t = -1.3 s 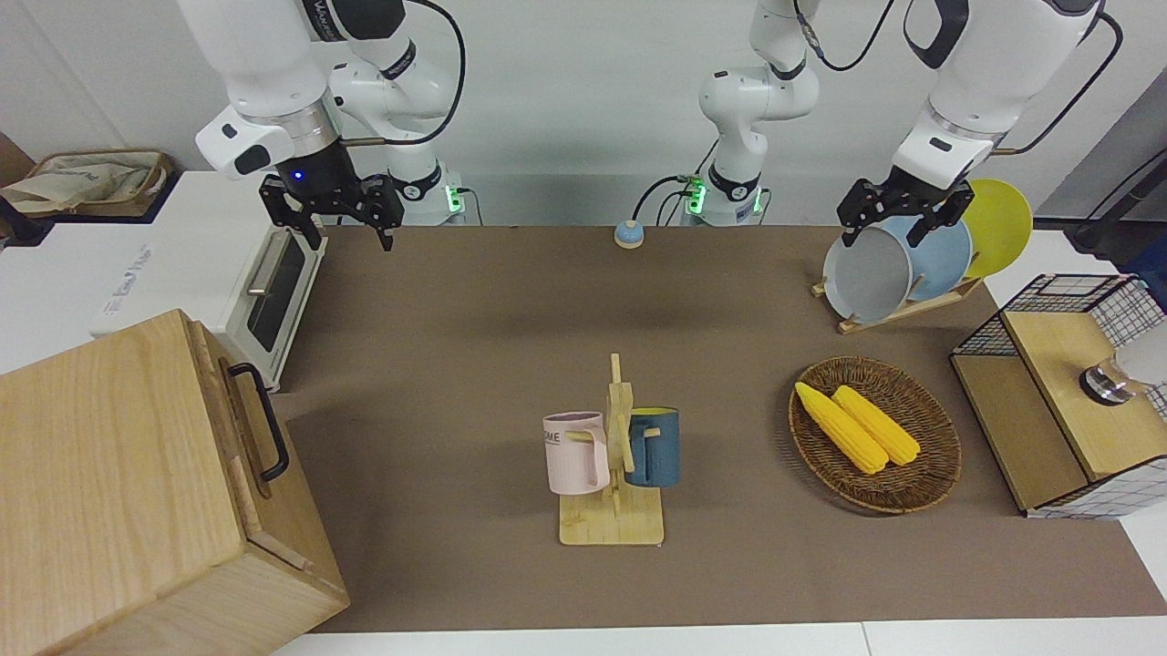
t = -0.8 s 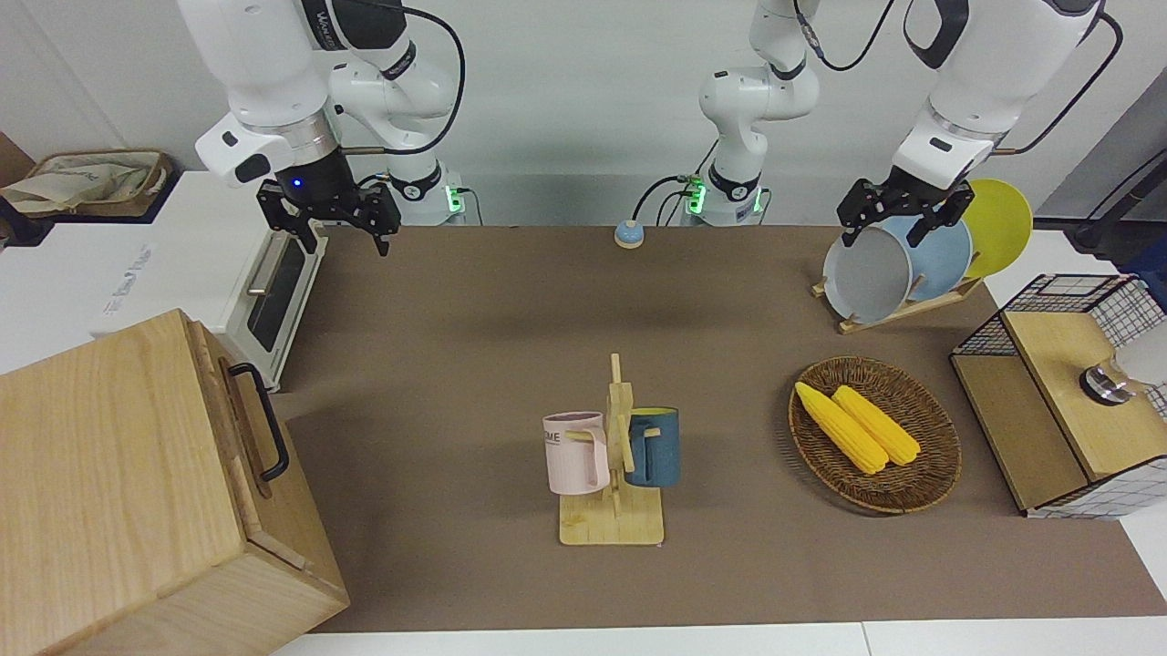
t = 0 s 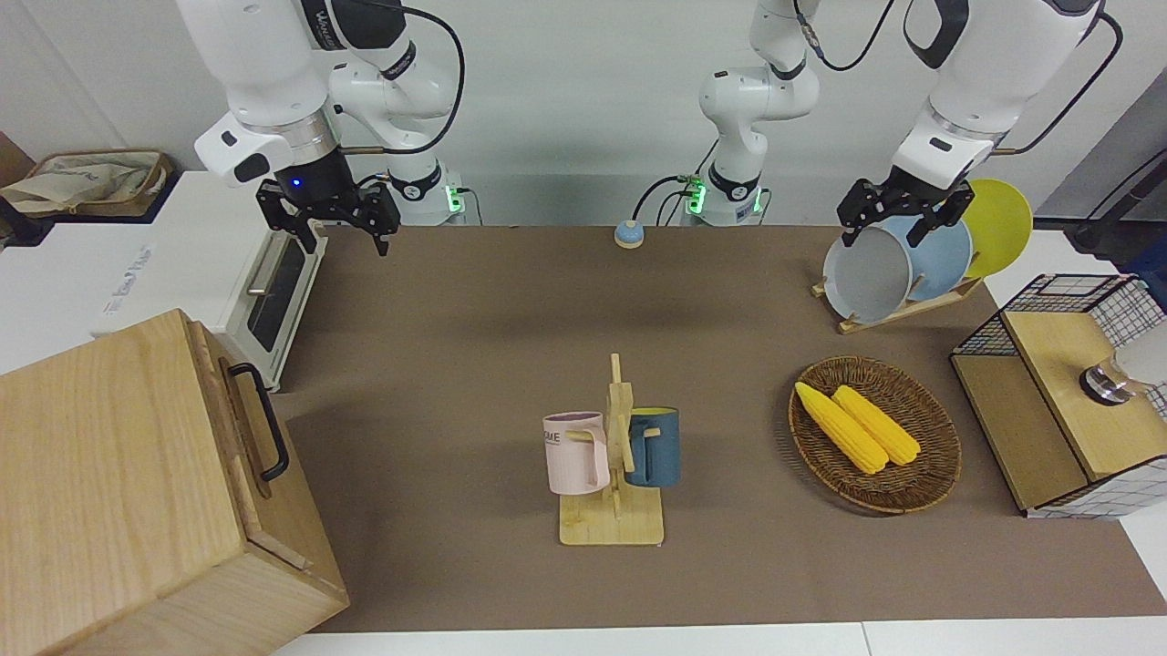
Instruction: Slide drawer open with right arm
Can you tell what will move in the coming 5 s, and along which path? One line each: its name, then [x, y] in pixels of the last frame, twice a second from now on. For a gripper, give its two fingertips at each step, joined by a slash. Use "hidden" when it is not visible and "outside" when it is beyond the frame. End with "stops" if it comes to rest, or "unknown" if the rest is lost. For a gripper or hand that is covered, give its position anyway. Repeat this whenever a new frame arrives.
wooden drawer with black handle: [148, 487] [148, 487] [148, 487] [148, 487] [148, 487] [148, 487] [148, 487] [168, 477] [230, 450] [288, 424] [315, 411]
small green packet: hidden hidden hidden hidden hidden hidden hidden hidden [284, 395] [350, 369] [377, 356]
robot's right gripper: [317, 249]/[383, 251] [313, 249]/[380, 252] [318, 256]/[388, 269] [293, 351]/[350, 365] [278, 383]/[314, 398] [249, 395]/[287, 417] [243, 401]/[265, 417] [261, 405]/[268, 410] [337, 373]/[341, 378] [404, 345]/[407, 351] [432, 332]/[435, 339]

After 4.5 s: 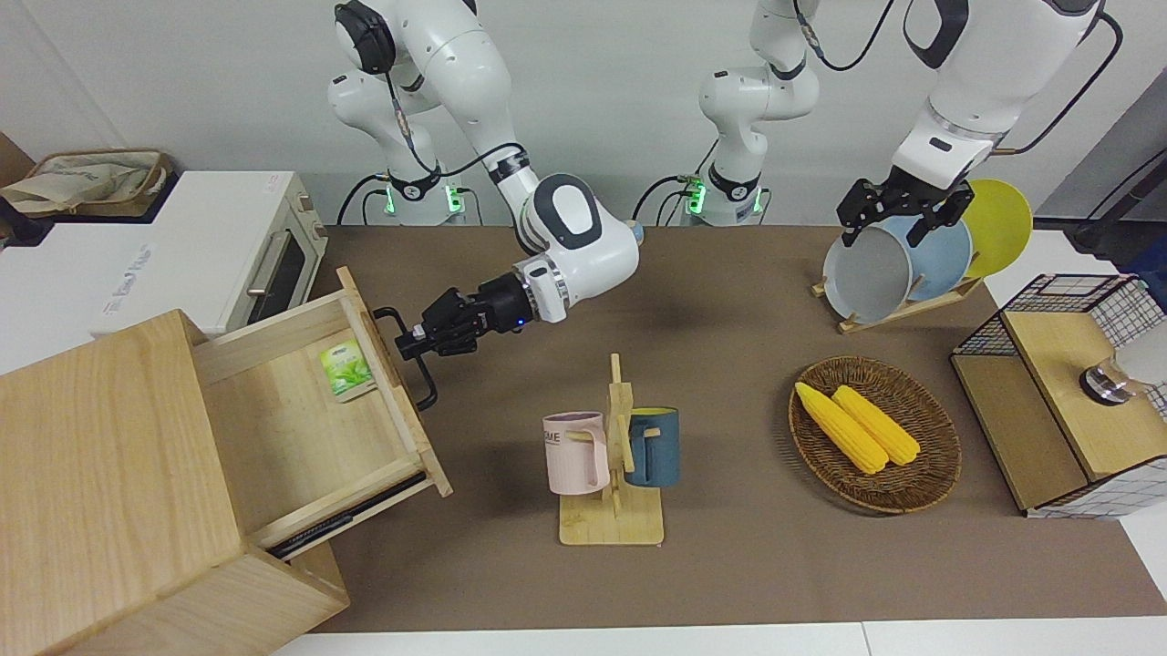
wooden drawer with black handle: [286, 425] [314, 411] [326, 406] stops
small green packet: [348, 370] [376, 357] [387, 352] stops
robot's right gripper: [402, 346]/[405, 352] [431, 333]/[434, 339] [441, 329]/[443, 335] [447, 322]/[452, 336] [458, 302]/[470, 337] [475, 295]/[496, 331] [496, 269]/[533, 299] [466, 240]/[522, 262] [405, 225]/[471, 237] [345, 229]/[412, 232] [315, 250]/[380, 248]

